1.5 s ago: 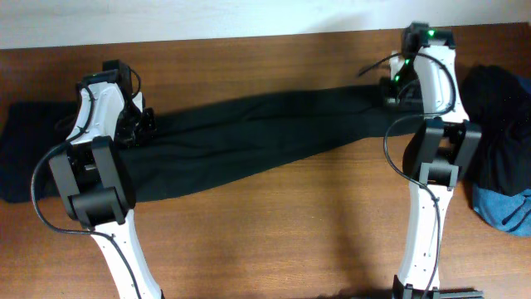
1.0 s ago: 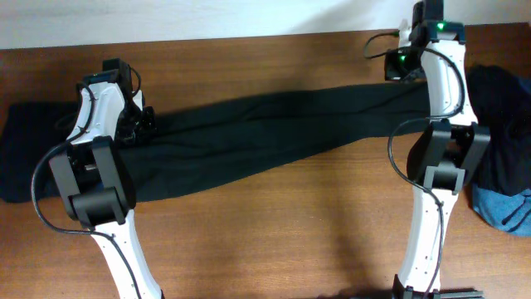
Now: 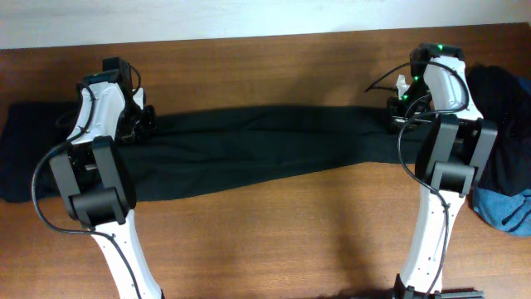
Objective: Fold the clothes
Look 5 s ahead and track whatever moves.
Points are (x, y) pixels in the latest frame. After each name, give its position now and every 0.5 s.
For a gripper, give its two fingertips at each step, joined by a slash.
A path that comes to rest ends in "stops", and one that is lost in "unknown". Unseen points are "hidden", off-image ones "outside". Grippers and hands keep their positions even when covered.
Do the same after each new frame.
black trousers: (241, 149) (241, 149) (241, 149) (241, 149) (241, 149) (241, 149) (241, 149) (241, 149) (241, 149) (236, 152) (231, 156)
robot's left gripper: (147, 135)/(147, 134) (110, 86)/(139, 81) (92, 97)/(126, 86) (113, 97)/(157, 89) (105, 135)/(150, 122) (64, 124)/(108, 111) (68, 120)/(109, 112) (58, 128)/(98, 118) (64, 127)/(101, 118) (90, 140)/(90, 140) (77, 169)/(77, 169)
robot's right gripper: (393, 134)/(393, 134) (393, 93)/(418, 96) (437, 80)/(479, 93) (469, 117)/(517, 140) (435, 123)/(478, 139) (396, 112)/(435, 115) (393, 119)/(431, 122) (392, 122)/(430, 125) stops

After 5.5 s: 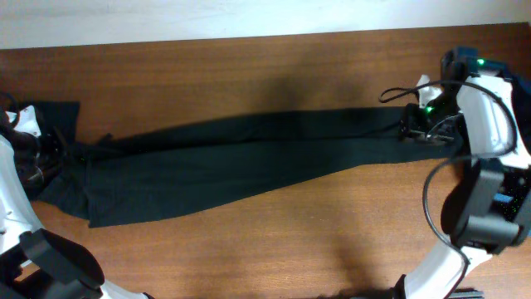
robot's left gripper: (67, 162)/(67, 162) (79, 174)/(79, 174) (70, 190)/(70, 190) (68, 197)/(71, 194) (34, 188)/(59, 168) (50, 168)/(82, 147) (65, 157)/(99, 139) (70, 151)/(108, 133) stops
robot's right gripper: (398, 139)/(412, 141) (386, 145)/(386, 145) (390, 143)/(390, 143) (393, 145)/(393, 145) (387, 137)/(408, 140) (412, 107)/(434, 116) (414, 105)/(448, 124) (348, 116)/(377, 108) (328, 133)/(336, 109) (330, 153)/(330, 133) (327, 152)/(327, 140)

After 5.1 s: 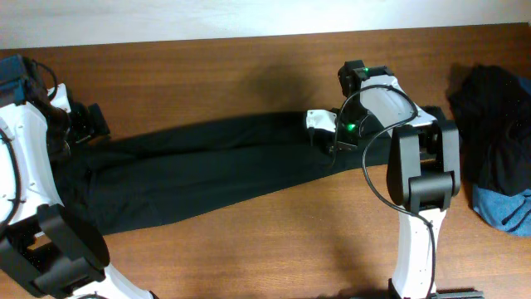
robot's right gripper: (327, 152)/(327, 143) (330, 146)/(330, 139) (329, 138)/(329, 132) (328, 145)/(328, 136) (328, 139)/(328, 139) (333, 139)/(332, 133) (332, 150)/(332, 141) (331, 154)/(331, 141) (331, 149)/(331, 148) (331, 131)/(331, 131) (328, 120)/(328, 120)

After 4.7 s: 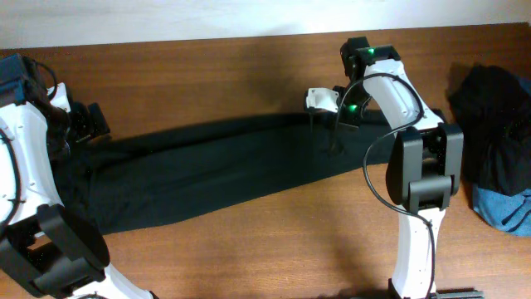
robot's left gripper: (69, 148)/(108, 130) (69, 148)/(108, 130) (70, 146)/(108, 128) (133, 125)/(174, 120) (140, 163)/(179, 155) (112, 190)/(149, 174) (102, 202)/(135, 181) (97, 203)/(129, 180) (68, 182)/(104, 158) (94, 165)/(133, 149) (94, 165)/(133, 149)
robot's right gripper: (329, 124)/(329, 124) (325, 118)/(327, 105) (323, 122)/(335, 93) (333, 120)/(359, 109) (352, 123)/(375, 121) (352, 137)/(377, 133) (362, 133)/(389, 131) (385, 130)/(418, 133) (418, 114)/(456, 120) (412, 125)/(448, 130) (406, 129)/(440, 133)

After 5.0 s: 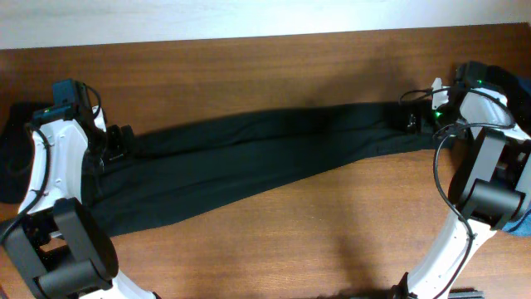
black trousers: (226, 161) (226, 161) (226, 161) (226, 161) (226, 161) (226, 161) (237, 157) (284, 151) (260, 156) (242, 159) (229, 164)
robot's left gripper: (94, 165)/(133, 149) (94, 165)/(133, 149) (94, 165)/(133, 149) (94, 165)/(133, 149) (94, 165)/(133, 149) (93, 163)/(132, 148) (103, 135)/(144, 123) (120, 128)/(161, 120) (110, 126)/(153, 117) (63, 132)/(106, 114) (62, 132)/(104, 114)
robot's right gripper: (406, 129)/(440, 133) (408, 124)/(442, 128) (413, 121)/(449, 123) (409, 125)/(443, 126) (412, 126)/(432, 127) (417, 127)/(418, 127) (442, 106)/(443, 106) (492, 100)/(493, 100) (406, 79)/(407, 79) (321, 87)/(322, 87) (259, 106)/(260, 106)

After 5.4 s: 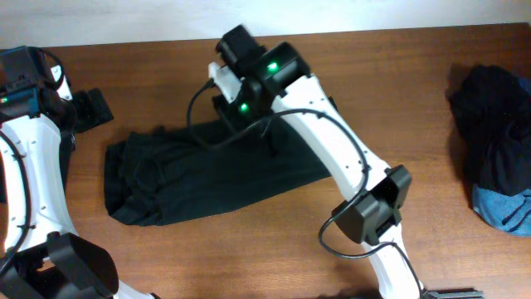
black trousers: (225, 164) (225, 164) (225, 164) (225, 164) (225, 164) (225, 164) (225, 164) (225, 164) (229, 164) (235, 164) (241, 164)
robot's left gripper: (60, 130)/(103, 111) (60, 130)/(103, 111) (62, 130)/(104, 111) (69, 133)/(110, 114) (147, 116)/(147, 116) (206, 146)/(206, 146) (220, 167)/(220, 167) (206, 181)/(207, 181) (204, 182)/(205, 182) (195, 178)/(195, 178) (165, 140)/(169, 140)
robot's right gripper: (228, 126)/(229, 125) (217, 163)/(218, 162) (199, 183)/(227, 160) (214, 139)/(239, 122) (245, 156)/(245, 156) (265, 151)/(265, 151) (277, 153)/(277, 153) (293, 146)/(293, 146) (308, 150)/(308, 150) (329, 146)/(330, 146) (350, 117)/(353, 118)

